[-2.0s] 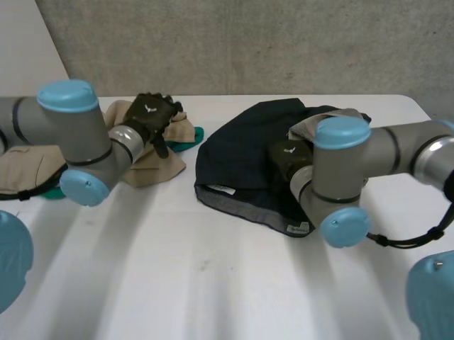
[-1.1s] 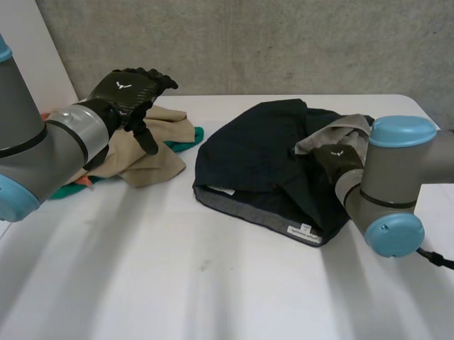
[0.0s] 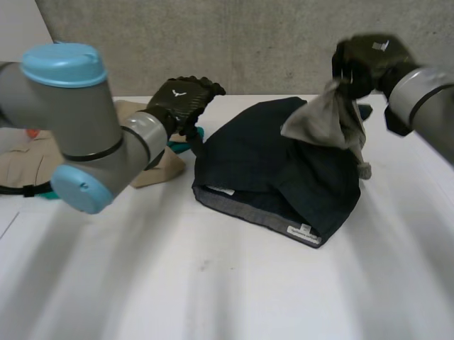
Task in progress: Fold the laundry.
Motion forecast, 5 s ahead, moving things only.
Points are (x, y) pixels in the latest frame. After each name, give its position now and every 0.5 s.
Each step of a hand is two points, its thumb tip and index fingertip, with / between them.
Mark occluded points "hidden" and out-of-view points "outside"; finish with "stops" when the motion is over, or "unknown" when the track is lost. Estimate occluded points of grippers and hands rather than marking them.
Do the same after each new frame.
gray towel: (326, 138) (323, 132) (305, 130) (260, 156) (248, 192) (257, 166) (259, 157) (245, 200) (245, 200) (247, 198) (273, 195)
dark navy shorts: (279, 168) (282, 171) (235, 144) (123, 114) (63, 147) stops
left robot hand: (201, 154)/(223, 93) (255, 167)/(275, 138) (273, 164)/(288, 149) outside (91, 124)/(90, 66) (189, 215)/(211, 166) (197, 169)/(211, 138) (233, 186)/(256, 126) (128, 212)/(148, 151) (143, 249)/(160, 204) (138, 176)/(145, 161)
right robot hand: (345, 92)/(337, 79) (342, 60)/(336, 44) (351, 70)/(346, 54) (334, 115)/(330, 101) (310, 131)/(302, 119) (302, 72)/(294, 57) (366, 86)/(359, 75) (333, 114)/(340, 56) (294, 242)/(267, 181) (294, 210)/(288, 194) (406, 184)/(389, 169)

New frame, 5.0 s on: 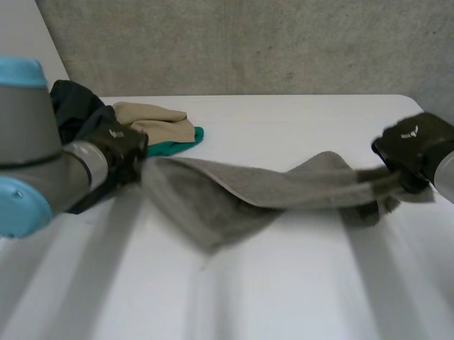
gray towel: (273, 195) (266, 39) (273, 132) (273, 165) (273, 197) (275, 207) (285, 129) (284, 82) (290, 132) (298, 205) (297, 201)
left robot hand: (138, 176)/(145, 161) outside (141, 136)/(149, 124) (142, 148)/(152, 134) (143, 160)/(156, 144) (143, 153)/(156, 136) (138, 70)/(146, 57) (143, 52)/(149, 40) (136, 132)/(149, 118) (125, 233)/(146, 217) (124, 224)/(145, 208)
right robot hand: (406, 184)/(389, 169) outside (410, 142)/(402, 129) (393, 202)/(376, 175) (377, 263)/(350, 222) (371, 276)/(342, 229) (411, 96)/(406, 76) (421, 72)/(416, 57) (434, 134)/(426, 119) (448, 209)/(439, 193) (453, 203)/(445, 186)

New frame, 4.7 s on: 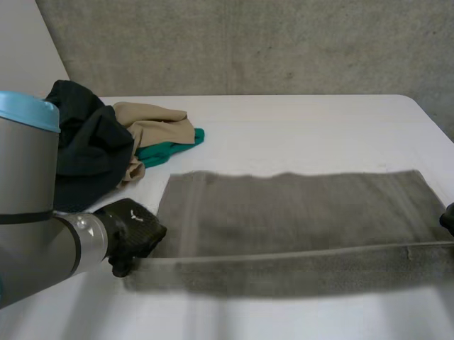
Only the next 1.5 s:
gray towel: (302, 234) (295, 179) (288, 124) (284, 91)
left robot hand: (121, 273)/(145, 256) (126, 191)/(144, 176) (131, 109)/(143, 95) (134, 60)/(143, 47)
right robot hand: (453, 239)/(444, 222) (453, 179)/(446, 162) (453, 118)/(447, 101) (453, 82)/(448, 65)

